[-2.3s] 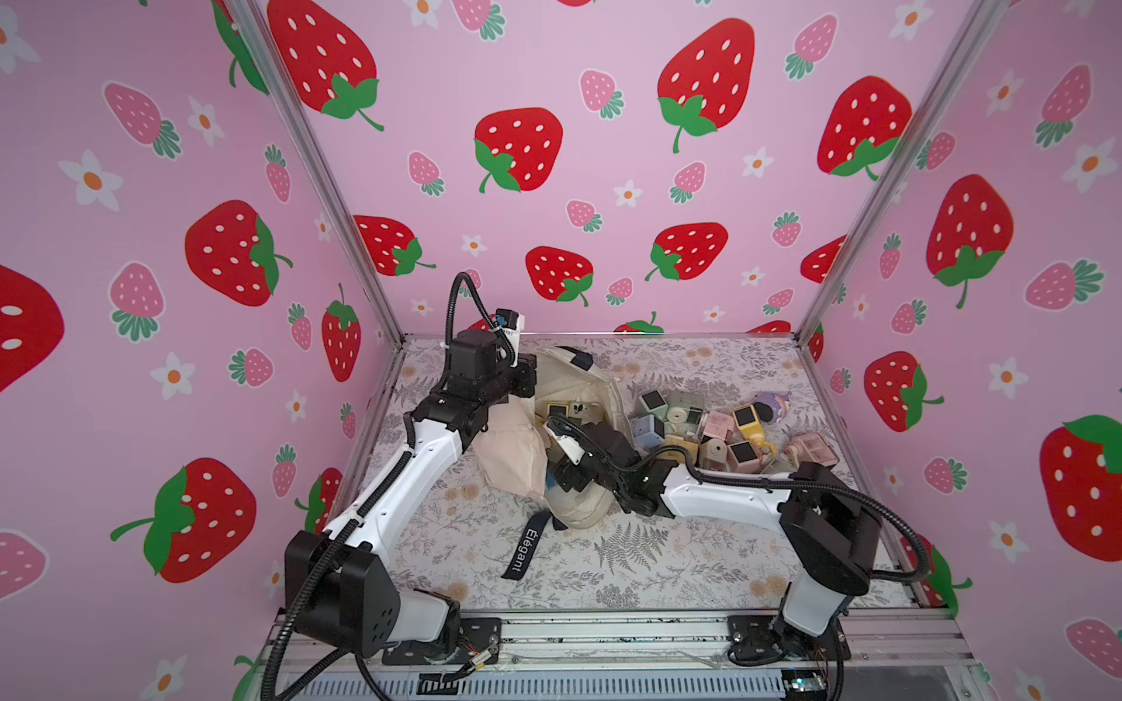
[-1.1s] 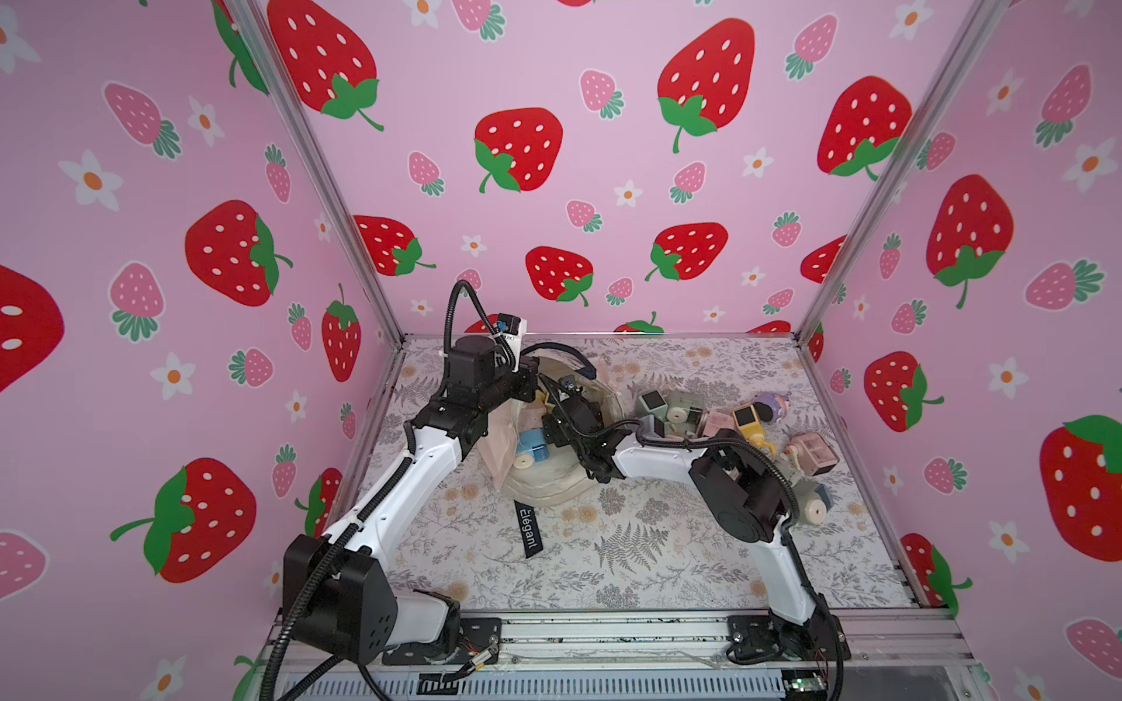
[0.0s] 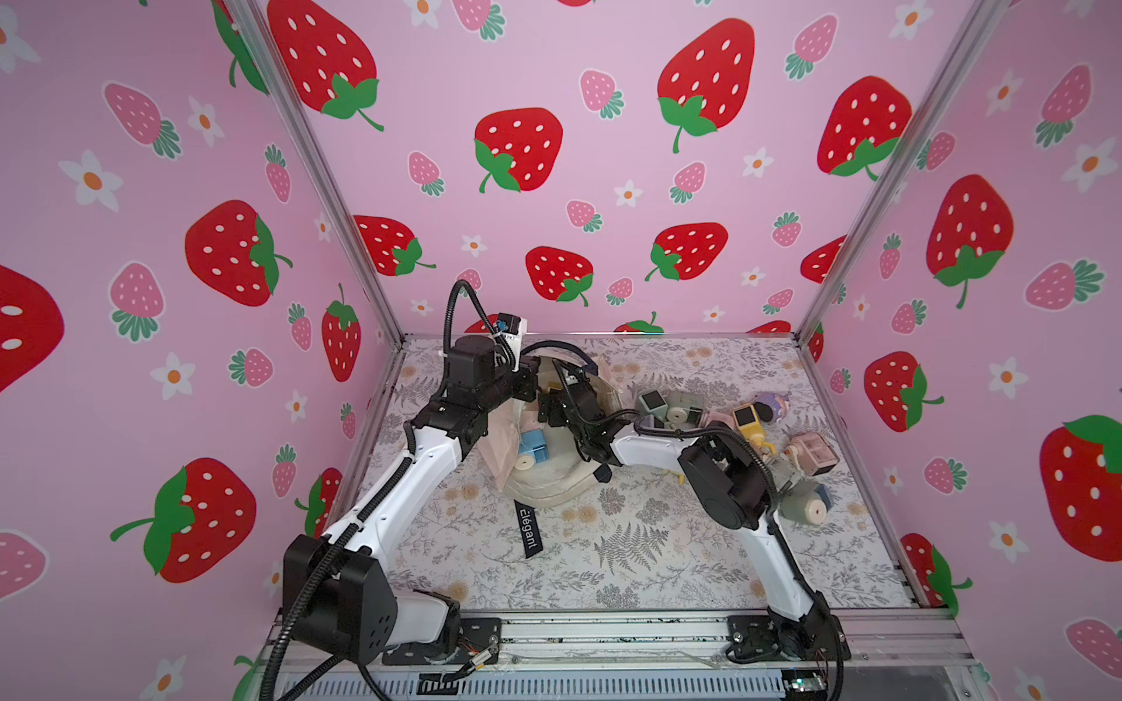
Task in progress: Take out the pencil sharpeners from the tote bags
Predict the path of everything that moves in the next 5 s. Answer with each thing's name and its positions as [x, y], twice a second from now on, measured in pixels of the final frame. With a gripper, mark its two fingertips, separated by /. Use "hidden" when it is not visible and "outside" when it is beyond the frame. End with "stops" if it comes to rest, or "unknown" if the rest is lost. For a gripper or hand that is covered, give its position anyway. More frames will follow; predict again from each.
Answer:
yellow pencil sharpener with crank: [547, 407] [547, 407] [548, 408] [552, 417] [569, 433] [595, 453] [621, 473] [628, 476] [635, 478] stops
robot's right gripper: [541, 393]/[574, 394] [544, 393]/[568, 393] [545, 401]/[563, 398] [546, 420]/[562, 411] [543, 443]/[558, 429] [577, 457]/[591, 441] [617, 477]/[633, 467] [625, 487]/[643, 480] [624, 476]/[641, 472] [625, 478]/[651, 474] [632, 464]/[662, 456]

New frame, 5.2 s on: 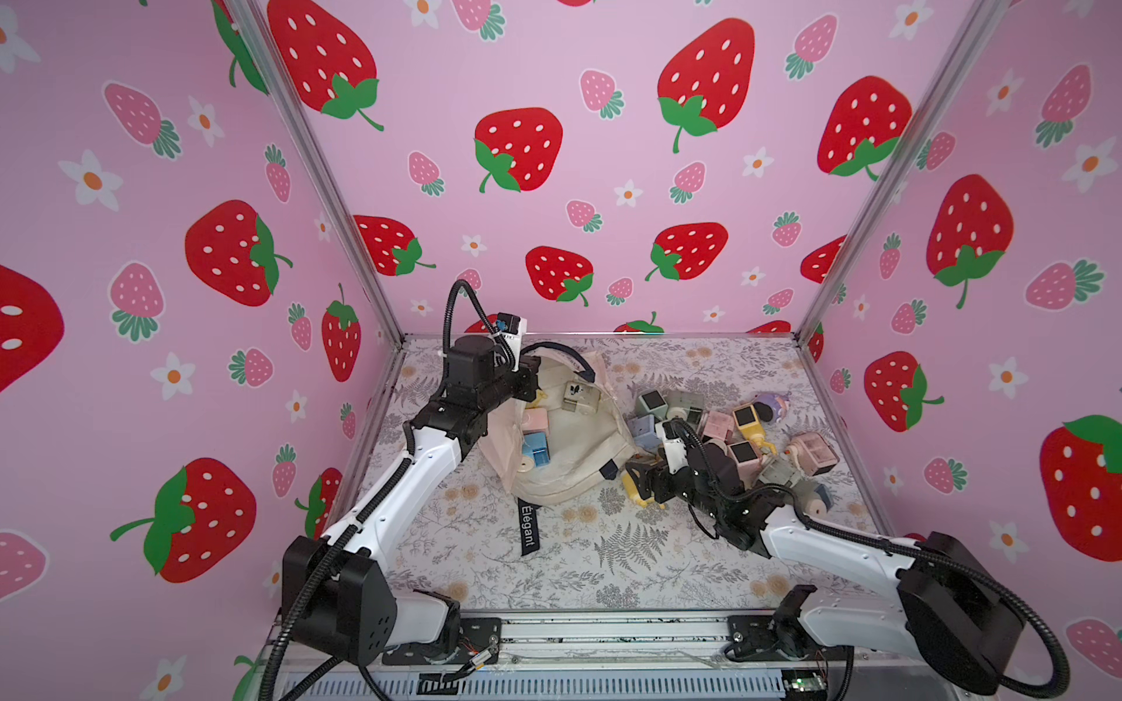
robot's right gripper: [626, 465]/[655, 454] [581, 471]/[604, 449] [566, 473]/[589, 451] [559, 473]/[583, 452] [548, 467]/[572, 447] [519, 464]/[546, 442] [508, 457]/[536, 437] [504, 448]/[534, 430] [523, 454]/[553, 436] [533, 458]/[562, 440] [540, 455]/[562, 440]

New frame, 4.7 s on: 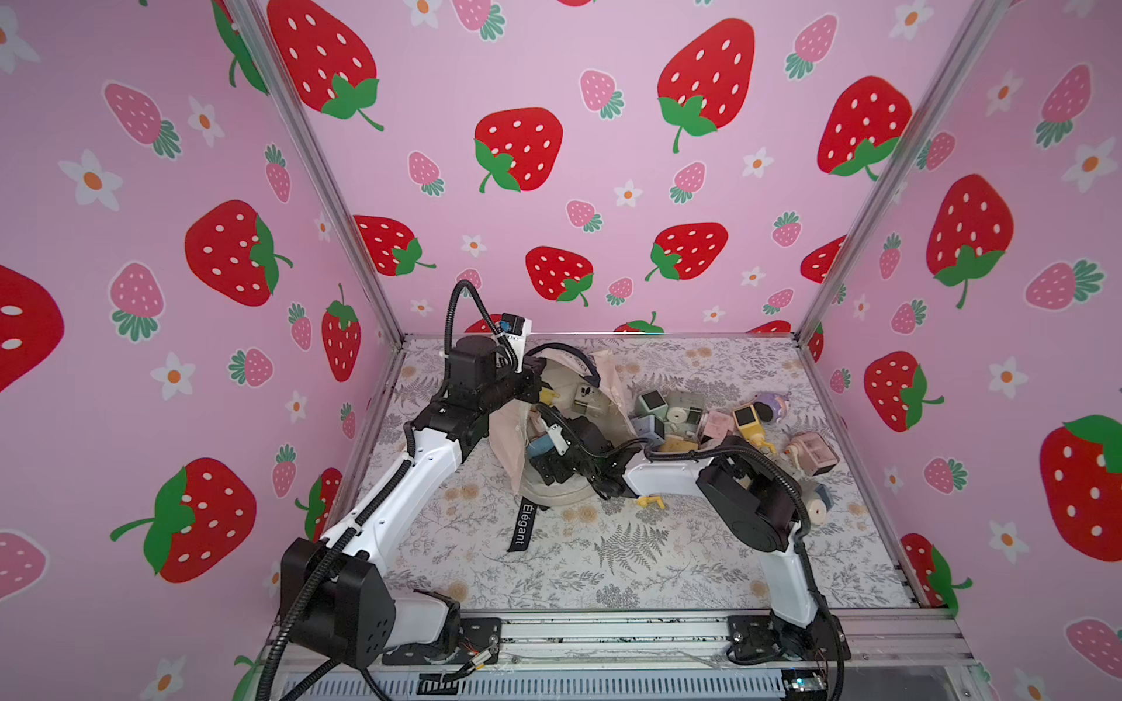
blue pencil sharpener: [542, 450] [547, 450] [549, 452] [549, 452] [548, 452] [545, 450] hidden hidden hidden [570, 468] [573, 467]
pink pencil sharpener: [538, 421] [543, 421] [549, 419] [548, 420] [545, 421] [542, 422] hidden hidden [556, 435] stops
robot's right gripper: [534, 458]/[562, 440] [548, 463]/[570, 447] [557, 463]/[579, 446] [553, 467]/[581, 445] [535, 449]/[566, 430] [528, 454]/[559, 436] [534, 464]/[568, 444] [536, 465]/[569, 443] [551, 466]/[580, 447] [560, 470]/[587, 451] [564, 475]/[591, 455]

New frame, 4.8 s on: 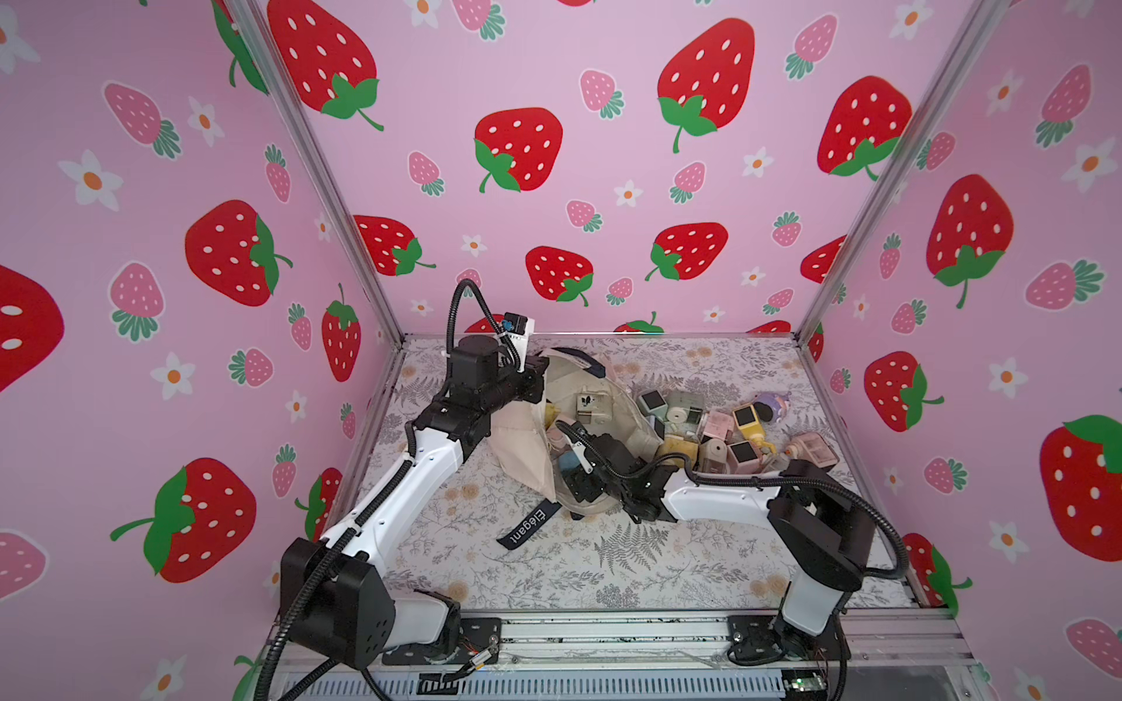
blue pencil sharpener: [572, 466] [575, 468] [575, 468] [575, 471] [574, 475] [573, 480] [572, 485] [576, 485] [574, 481] [579, 486] [592, 490]
robot's right gripper: [563, 473]/[590, 453] [574, 480]/[600, 459] [570, 482]/[602, 457] [571, 465]/[594, 437] [559, 489]/[571, 460] [566, 504]/[578, 470] [573, 512]/[583, 483] [576, 502]/[584, 478] [573, 505]/[582, 483] [580, 506]/[588, 484] [592, 512]/[599, 487]

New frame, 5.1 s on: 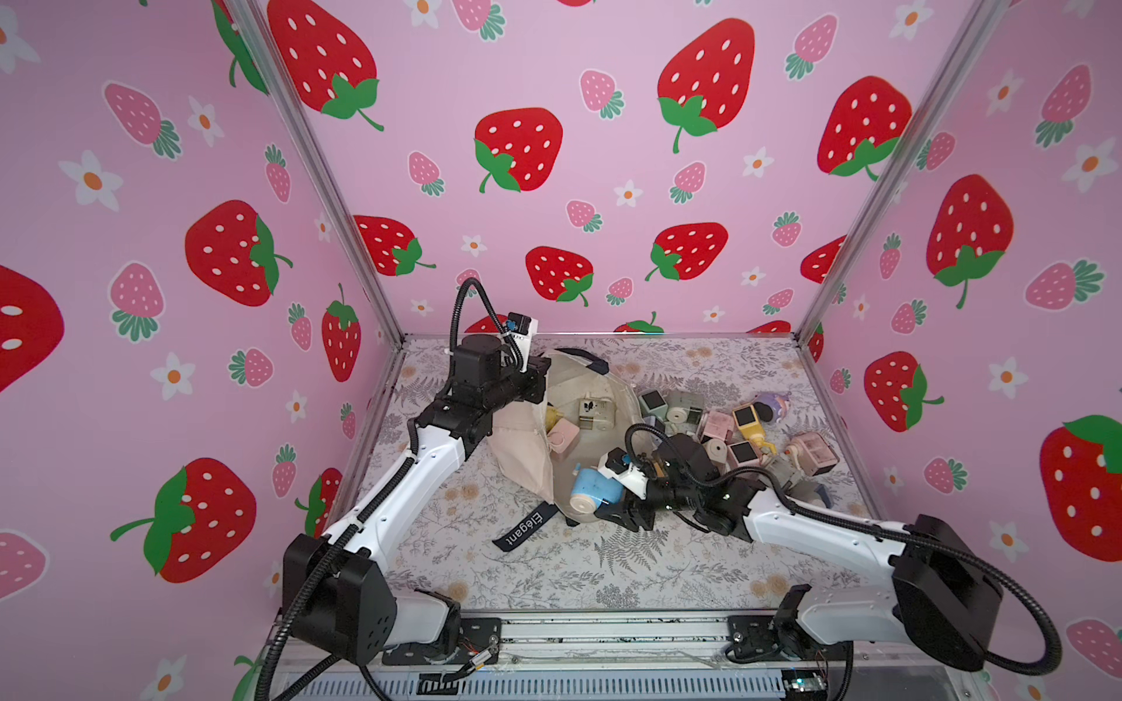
blue pencil sharpener: [594, 491] [639, 477] [694, 470] [702, 492] [692, 498] [689, 500] hidden hidden [687, 501] stops
robot's right gripper: [595, 513]/[602, 488] [629, 495]/[645, 473] [687, 485]/[712, 479] [696, 508]/[722, 506] [678, 510]/[703, 507] [660, 492]/[698, 482] [589, 488]/[615, 462] [560, 468]/[588, 445] [548, 448]/[582, 434] [556, 432]/[589, 424] [566, 440]/[595, 429]

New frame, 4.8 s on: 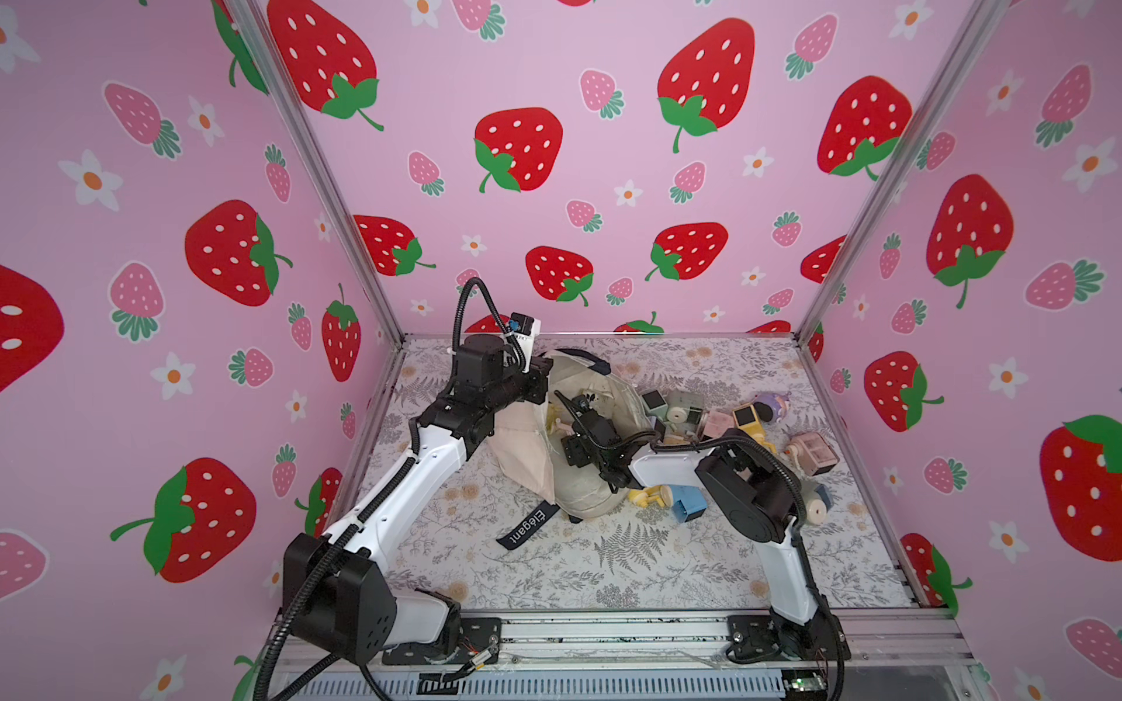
pink pencil sharpener: [566, 435] [564, 434] [563, 433] [564, 434] [569, 435] [580, 440] [582, 450] [624, 462] [671, 471] [703, 471] [707, 467]
robot's right gripper: [567, 438]/[596, 428] [557, 438]/[586, 427] [555, 440]/[583, 429] [555, 441]/[583, 430] [565, 445]/[593, 433] [573, 445]/[601, 432] [569, 463]/[593, 443] [603, 475]/[628, 453] [667, 472]/[702, 463] [708, 476]/[745, 478] [702, 472]/[739, 475]

